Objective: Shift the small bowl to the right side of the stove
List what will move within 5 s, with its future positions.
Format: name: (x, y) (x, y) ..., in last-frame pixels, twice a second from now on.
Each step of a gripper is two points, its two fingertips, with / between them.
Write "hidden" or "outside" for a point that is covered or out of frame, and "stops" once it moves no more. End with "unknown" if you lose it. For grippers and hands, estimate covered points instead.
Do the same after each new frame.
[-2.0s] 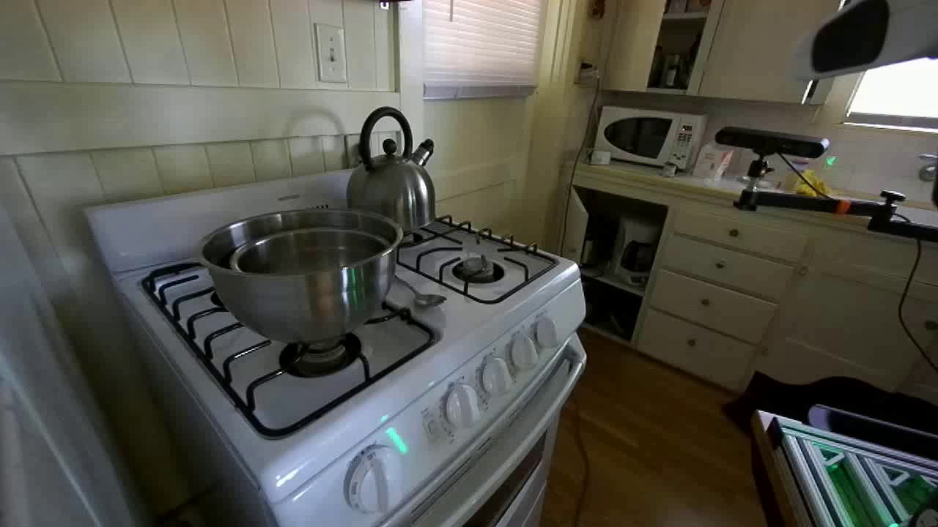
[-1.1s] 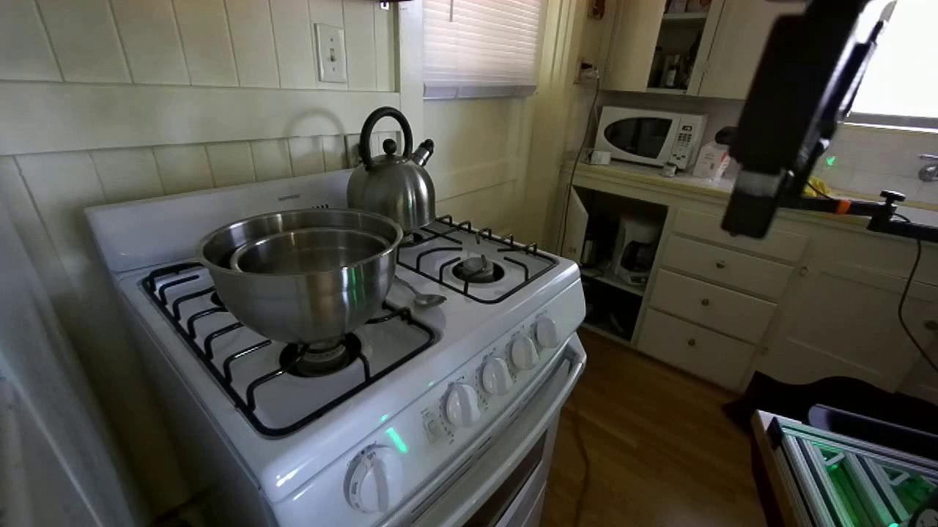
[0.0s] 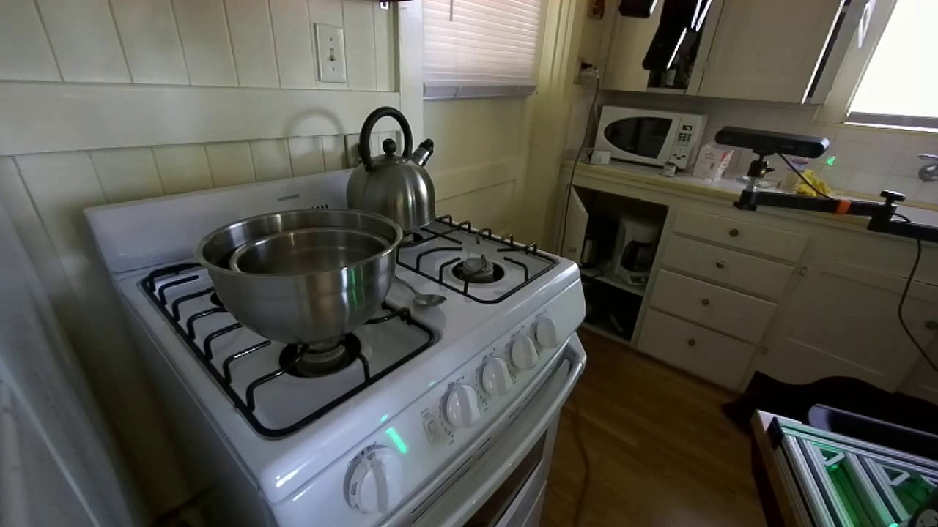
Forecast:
gripper: (652, 72)/(634, 24) (614, 62)/(595, 30) (505, 82)/(488, 79) (462, 87)/(447, 93) (437, 124)/(438, 135) (386, 167)/(390, 177) (339, 209)/(304, 222) (337, 216)/(301, 230) (338, 244)/(311, 262) (322, 251)/(291, 271) (311, 259)/(268, 283)

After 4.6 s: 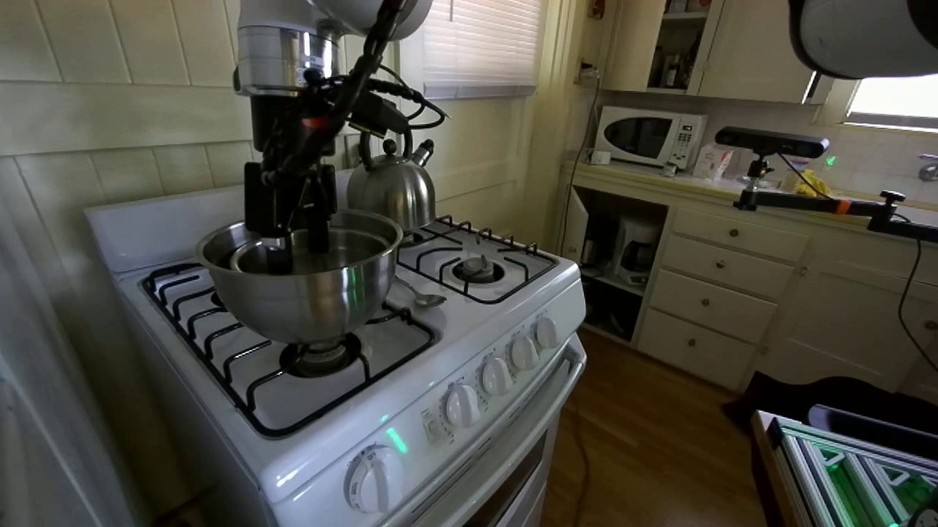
small steel bowl: (311, 272) (313, 270) (316, 268) (318, 266) (319, 266) (326, 272) (330, 245) (336, 191) (343, 122) (434, 122) (507, 176)
gripper: (319, 253)/(286, 273) (311, 261)/(266, 285) (310, 272)/(266, 297) (296, 285)/(277, 296) (287, 276)/(282, 280) (294, 270)/(289, 274) (293, 235)/(286, 240) (283, 183)/(276, 188) (296, 90)/(288, 93) (392, 75)/(385, 76) (476, 150)/(469, 150)

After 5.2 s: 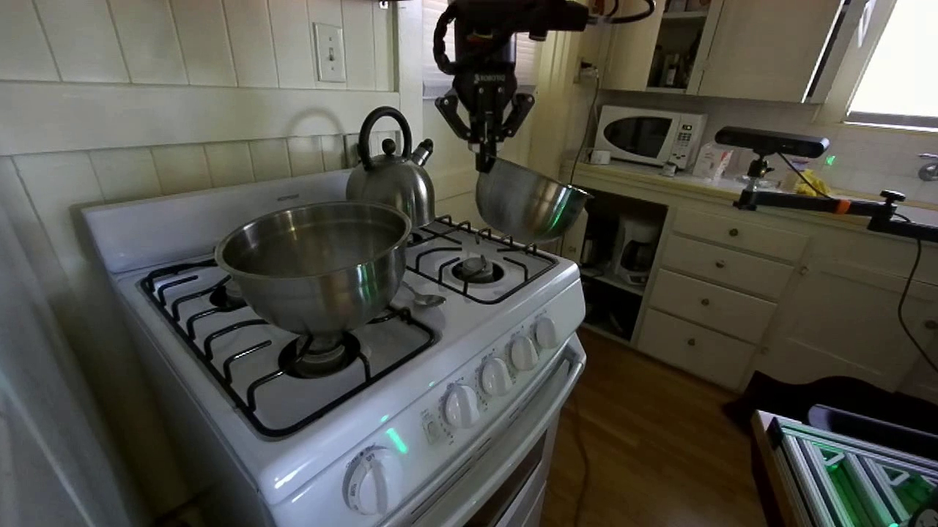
small steel bowl: (531, 201) (547, 209) (550, 192) (528, 196) (508, 201) (489, 207) (483, 219) stops
gripper: (491, 171)/(484, 172) (505, 186)/(499, 188) (512, 175)/(506, 177) (490, 181)/(485, 184) (470, 185)/(465, 187) (453, 197)/(448, 199) (444, 210)/(439, 213) (444, 215)/(439, 217) (451, 207)/(436, 215) (470, 181)/(429, 204) (464, 120)/(419, 142)

